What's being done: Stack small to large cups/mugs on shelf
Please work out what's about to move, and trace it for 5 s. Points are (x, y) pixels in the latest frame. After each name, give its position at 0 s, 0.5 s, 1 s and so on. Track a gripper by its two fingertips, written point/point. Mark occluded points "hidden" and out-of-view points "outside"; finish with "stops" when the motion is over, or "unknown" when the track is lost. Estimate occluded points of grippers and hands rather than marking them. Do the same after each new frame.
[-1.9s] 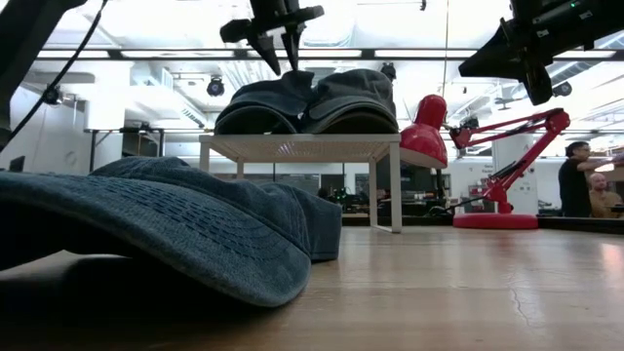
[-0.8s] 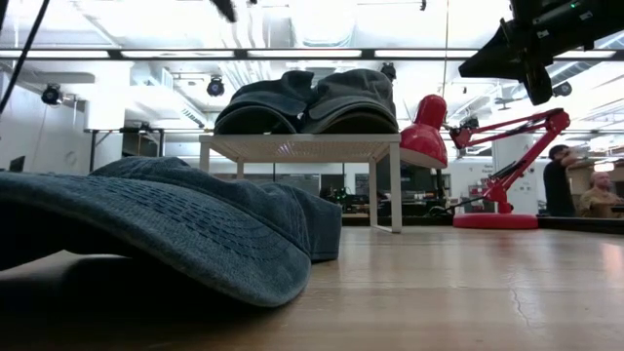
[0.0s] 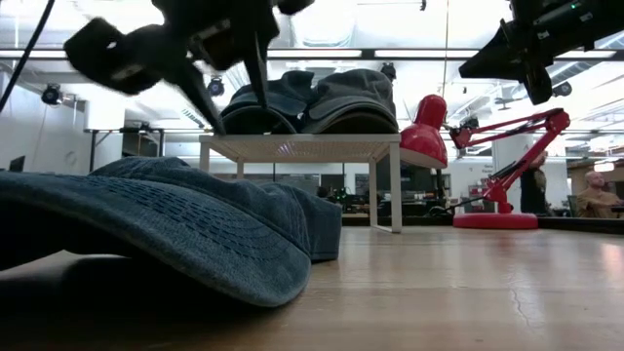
blue denim baseball cap: (168, 224) (168, 224) (168, 224) (172, 229) (177, 231) (225, 133) (273, 35) hidden (276, 2) (275, 27) (273, 54)
robot's left gripper: (231, 100)/(271, 76) (204, 121)/(247, 100) (188, 193)/(229, 179) (174, 266)/(222, 252) (210, 277)/(213, 276) (255, 158)/(256, 157) outside outside outside (271, 2)/(271, 2) (272, 38)/(272, 38)

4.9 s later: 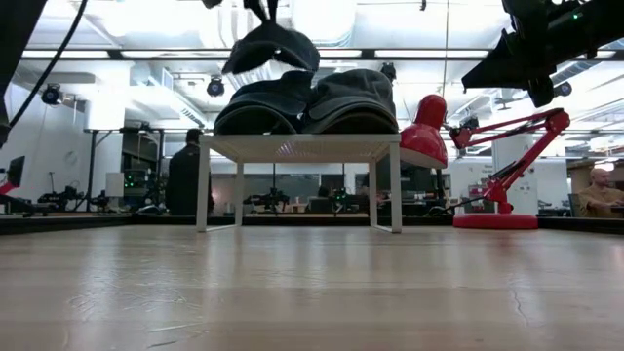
blue denim baseball cap: (272, 49) (275, 77) (277, 59) (276, 69) (275, 79) (275, 85) stops
robot's left gripper: (271, 29)/(272, 29) (274, 59)/(274, 59) (276, 41)/(277, 41) (269, 48)/(269, 48) (275, 62)/(276, 62) (280, 72)/(285, 71) (279, 76)/(297, 70) (268, 51)/(287, 42) (274, 3)/outside outside outside

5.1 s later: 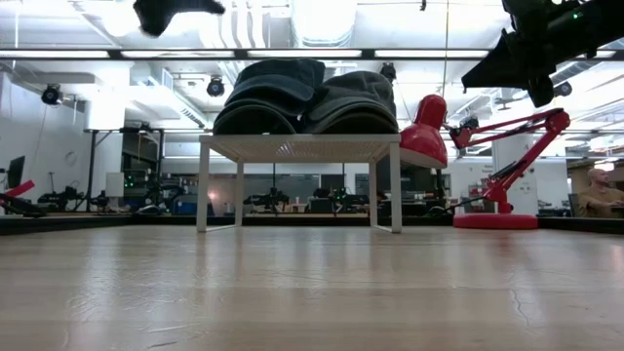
robot's left gripper: outside (171, 42)/(166, 14) (156, 75)/(148, 50) (149, 90)/(136, 63) (135, 71)/(108, 45) stops
robot's right gripper: (461, 82)/(462, 84) (461, 81)/(462, 83) (463, 76)/(464, 77) (470, 57)/(470, 58) (489, 65)/(489, 67) (489, 107)/(489, 108) (497, 99)/(496, 101) stops

